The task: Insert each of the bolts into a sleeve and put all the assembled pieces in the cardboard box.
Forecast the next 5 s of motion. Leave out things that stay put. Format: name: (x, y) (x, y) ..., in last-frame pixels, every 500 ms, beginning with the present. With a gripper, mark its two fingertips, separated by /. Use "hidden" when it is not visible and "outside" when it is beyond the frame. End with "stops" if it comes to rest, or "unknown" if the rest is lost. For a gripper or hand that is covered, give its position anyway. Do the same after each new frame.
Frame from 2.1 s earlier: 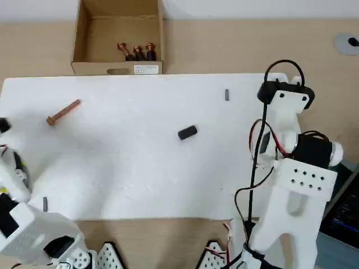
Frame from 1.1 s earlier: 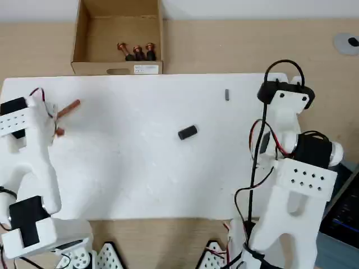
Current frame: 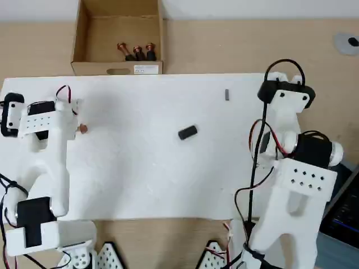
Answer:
left gripper: (73, 133)/(73, 126) (58, 114)/(65, 105) (44, 105)/(54, 100) (48, 109)/(59, 114) (56, 113)/(66, 123) (60, 119)/(68, 131) (68, 121)/(74, 132) (75, 127)/(79, 134) (77, 120)/(81, 126) (87, 105)/(93, 110) (103, 113)/(109, 114)
right gripper: (276, 136)/(266, 134) (276, 136)/(266, 134) (276, 136)/(266, 134) (274, 138)/(265, 136) (274, 138)/(265, 136) (274, 138)/(265, 136) (274, 138)/(265, 136) (274, 138)/(265, 136) (274, 138)/(265, 136) (281, 129)/(271, 127) (279, 115)/(269, 115)

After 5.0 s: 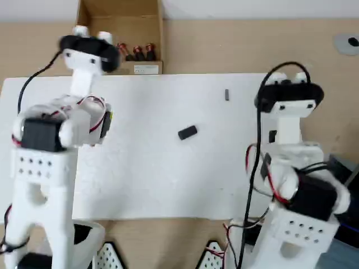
copper bolt: hidden (100, 111) (109, 116) (122, 121) (140, 132) (145, 137) (150, 144) (157, 154) (164, 157) (188, 141) hidden
left gripper: (103, 113)/(109, 114) (93, 105)/(103, 103) (95, 110)/(105, 106) (107, 116)/(117, 111) (123, 123)/(135, 120) (132, 126)/(143, 124) (138, 136)/(149, 133) (148, 146)/(158, 145) (134, 131)/(155, 132) (87, 120)/(91, 120) (85, 131)/(88, 131)
right gripper: (279, 115)/(269, 115) (253, 112)/(242, 114) (214, 125)/(204, 130) (186, 142)/(177, 149) (175, 148)/(167, 156) (172, 153)/(164, 161) (172, 154)/(164, 162) (172, 154)/(164, 162) (172, 155)/(164, 163) (197, 141)/(188, 147) (182, 107)/(173, 113)

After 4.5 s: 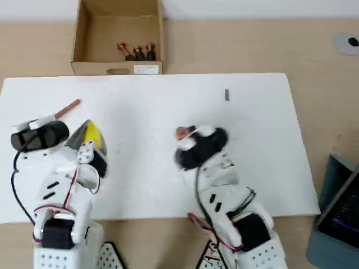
copper bolt: (188, 141) hidden hidden hidden hidden hidden (105, 65) stops
assembled copper bolt and black sleeve: (126, 53) (126, 53) (126, 53) (126, 53) (126, 53) (128, 54) (132, 55) (134, 55) (134, 55) hidden hidden
left gripper: (87, 120)/(91, 120) (85, 131)/(88, 131) (82, 142)/(86, 142) (80, 150)/(84, 150) stops
right gripper: (197, 141)/(188, 147) (182, 107)/(173, 113) (166, 74)/(157, 79) (148, 47)/(140, 52) (131, 49)/(124, 56) (127, 52)/(120, 60) (132, 51)/(120, 60) (139, 52)/(126, 63) (150, 54)/(139, 66) (165, 71)/(157, 84) (176, 96)/(173, 111)

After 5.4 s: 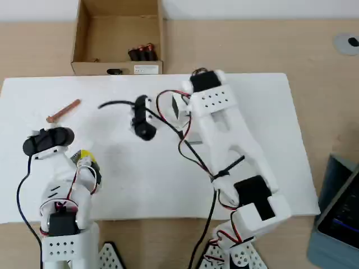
left gripper: (80, 150)/(84, 150) (80, 150)/(84, 150) (80, 150)/(84, 150) (80, 150)/(84, 150) (80, 150)/(84, 150) (79, 153)/(83, 153) (72, 156)/(76, 155) (63, 147)/(67, 146) (55, 123)/(60, 123) (48, 106)/(57, 108) (47, 100)/(57, 106)
right gripper: (183, 116)/(184, 132) (185, 123)/(188, 138) (186, 127)/(189, 137) (186, 126)/(189, 135) (188, 117)/(188, 127) (206, 113)/(202, 122) (234, 121)/(227, 128) (246, 133)/(237, 138) (248, 142)/(239, 147) (252, 145)/(243, 150) (255, 145)/(246, 149)

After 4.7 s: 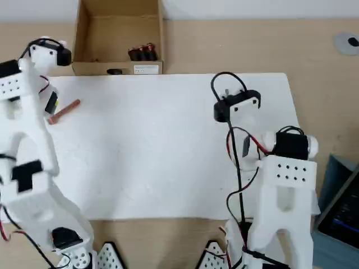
copper bolt: (63, 112) (63, 112) (63, 112) (66, 115) hidden hidden (50, 95) (49, 101) (51, 104) stops
left gripper: (45, 101)/(56, 105) (48, 100)/(58, 107) (54, 107)/(65, 118) (60, 111)/(67, 119) (57, 101)/(64, 105) (54, 95)/(61, 94) (53, 103)/(58, 98) (54, 105)/(54, 98) (55, 107)/(55, 99) (51, 104)/(53, 96) (36, 85)/(45, 78)

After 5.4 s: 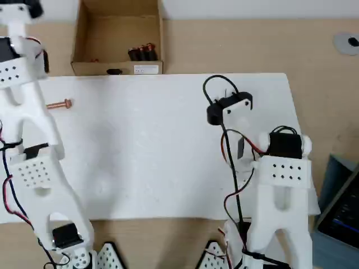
copper bolt: (52, 106) (52, 106) (52, 106) (52, 106) (52, 106) (53, 106) (55, 108) (52, 94) (43, 52) (48, 80) (73, 126)
left gripper: (31, 76)/(43, 76) (56, 89)/(66, 96) (56, 96)/(66, 106) (51, 96)/(60, 108) (52, 98)/(59, 108) (56, 100)/(61, 109) (60, 103)/(64, 110) (60, 86)/(65, 92) (46, 44)/(52, 49) (48, 75)/(55, 78) (73, 120)/(81, 123)
right gripper: (250, 147)/(241, 151) (250, 147)/(241, 151) (250, 147)/(241, 151) (250, 147)/(241, 151) (250, 147)/(241, 151) (250, 147)/(241, 151) (250, 147)/(241, 151) (251, 141)/(242, 146) (250, 126)/(241, 130) (243, 115)/(234, 120) (254, 105)/(245, 109)

